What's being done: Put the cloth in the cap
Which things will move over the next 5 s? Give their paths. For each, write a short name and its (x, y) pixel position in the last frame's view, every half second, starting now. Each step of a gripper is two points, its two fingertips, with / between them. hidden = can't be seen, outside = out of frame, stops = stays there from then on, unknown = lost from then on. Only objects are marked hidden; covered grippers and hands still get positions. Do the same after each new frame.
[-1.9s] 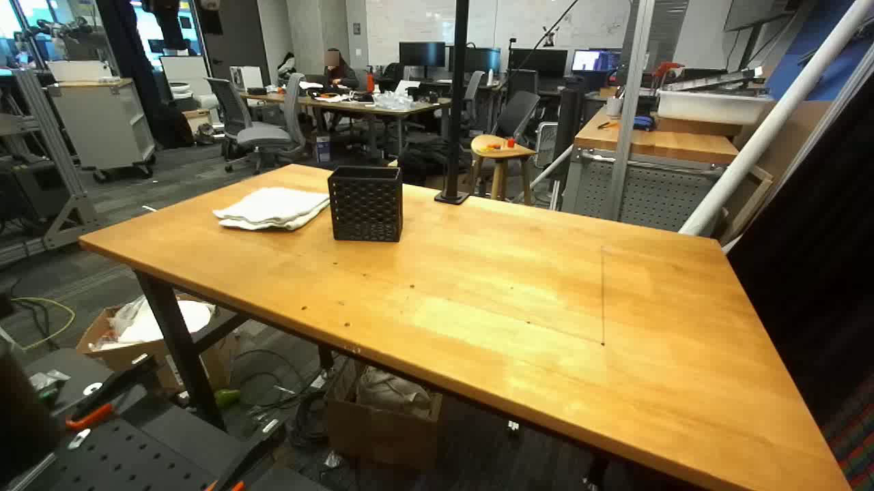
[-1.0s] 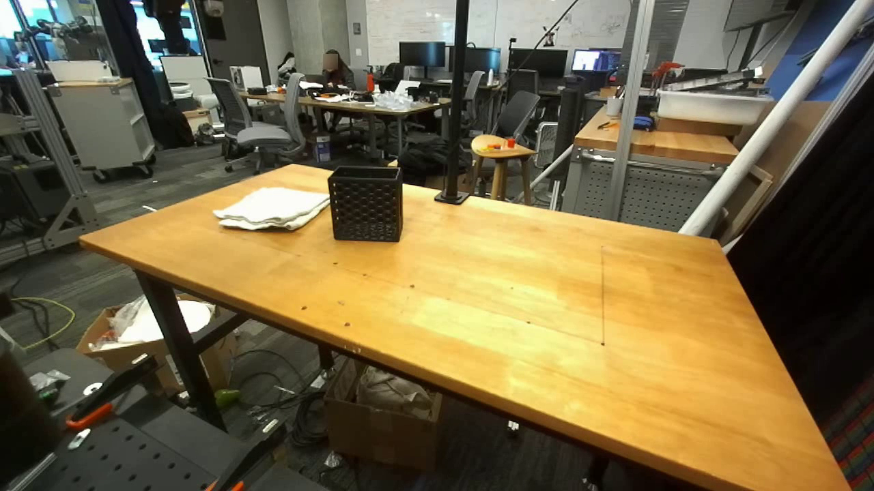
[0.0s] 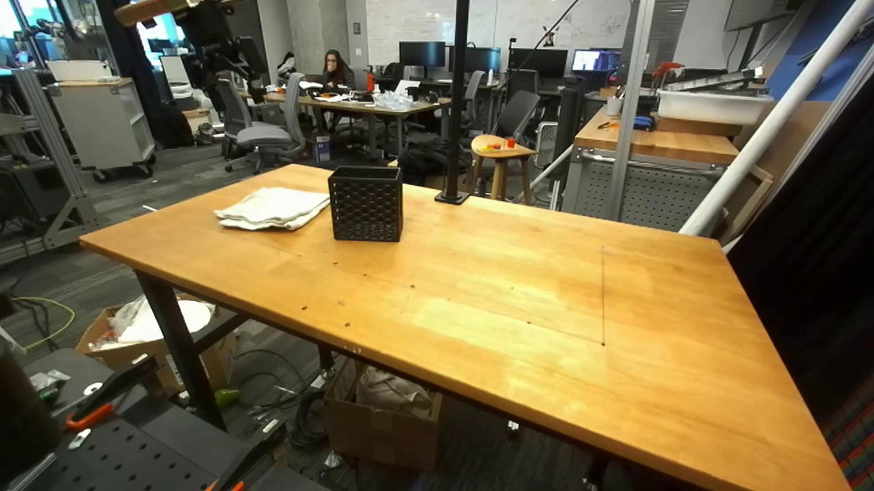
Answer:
white cloth: (272, 209) (272, 209) (272, 209) (272, 209) (272, 209) (272, 206) (271, 199) (269, 178) (268, 154) (296, 125) (327, 97)
gripper: (259, 102)/(224, 110) (264, 129)/(231, 134) (280, 160)/(248, 164) (286, 193)/(255, 195) (286, 206)/(258, 205) (276, 199)/(264, 198) (266, 182)/(264, 182) (261, 153)/(258, 153) (271, 123)/(268, 123) (301, 96)/(297, 97) (335, 55)/(331, 57)

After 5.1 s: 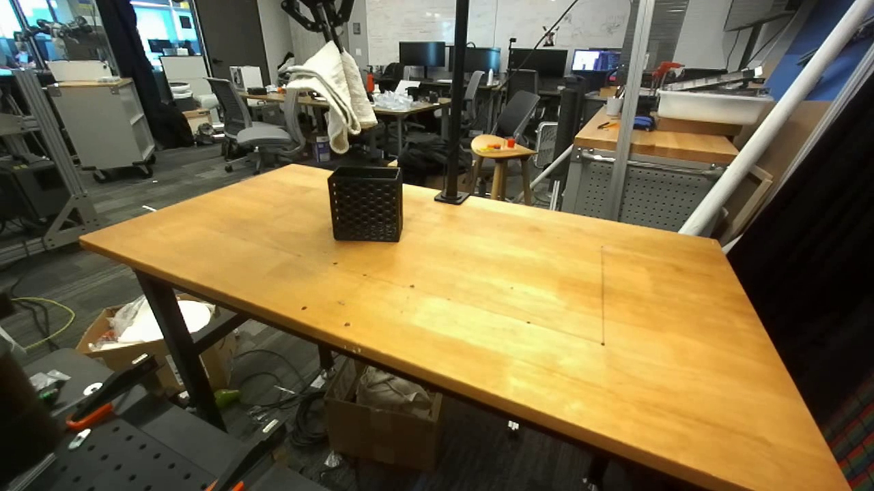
white cloth: (333, 93) (351, 109) (363, 145) (364, 167) (365, 176) (368, 180) (372, 180) stops
gripper: (342, 51)/(337, 53) (360, 66)/(356, 67) (372, 107)/(367, 108) (368, 138)/(363, 138) (368, 155)/(363, 155) (375, 160)/(371, 160) (381, 164)/(377, 165) (388, 172)/(383, 172) (385, 177)/(381, 176) (384, 179)/(380, 179) (382, 185)/(378, 185)

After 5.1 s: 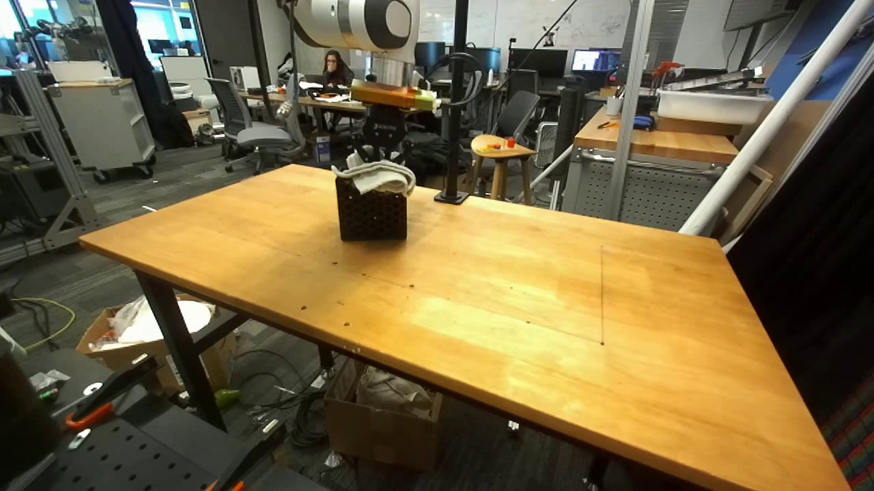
gripper: (382, 186)/(378, 185) (381, 192)/(377, 192) (388, 192)/(369, 189) (390, 191)/(367, 188) (385, 189)/(375, 188) (390, 184)/(371, 182) (392, 170)/(375, 169) (400, 149)/(384, 149) (405, 149)/(403, 149) (414, 174)/(411, 174) (408, 181)/(405, 182)

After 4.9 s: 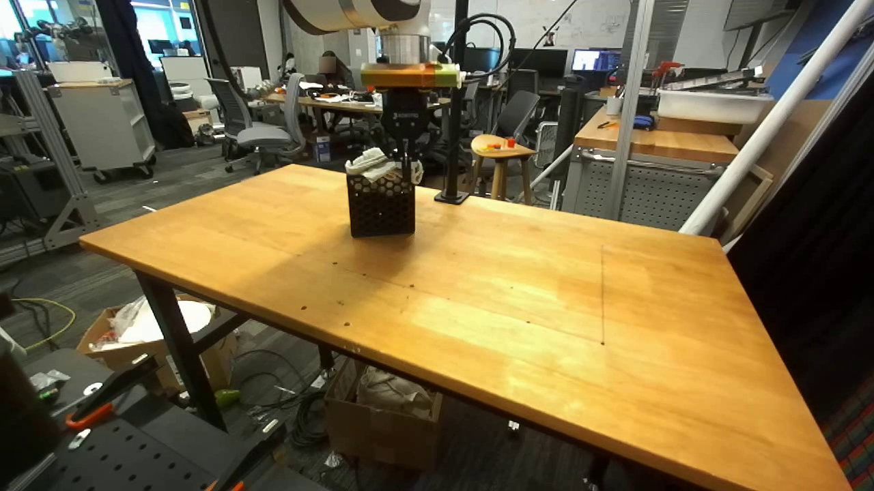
white cloth: (384, 176) (384, 173) (382, 169) (381, 169) (381, 171) (382, 177) (382, 189) (375, 202) stops
gripper: (409, 182)/(406, 182) (404, 170)/(402, 170) (392, 149)/(389, 149) (377, 145)/(375, 145) (378, 149)/(375, 149) (381, 167)/(379, 167) (379, 183)/(377, 183) (368, 209)/(365, 209) (361, 213)/(359, 213) (367, 181)/(363, 181) (374, 141)/(368, 141)

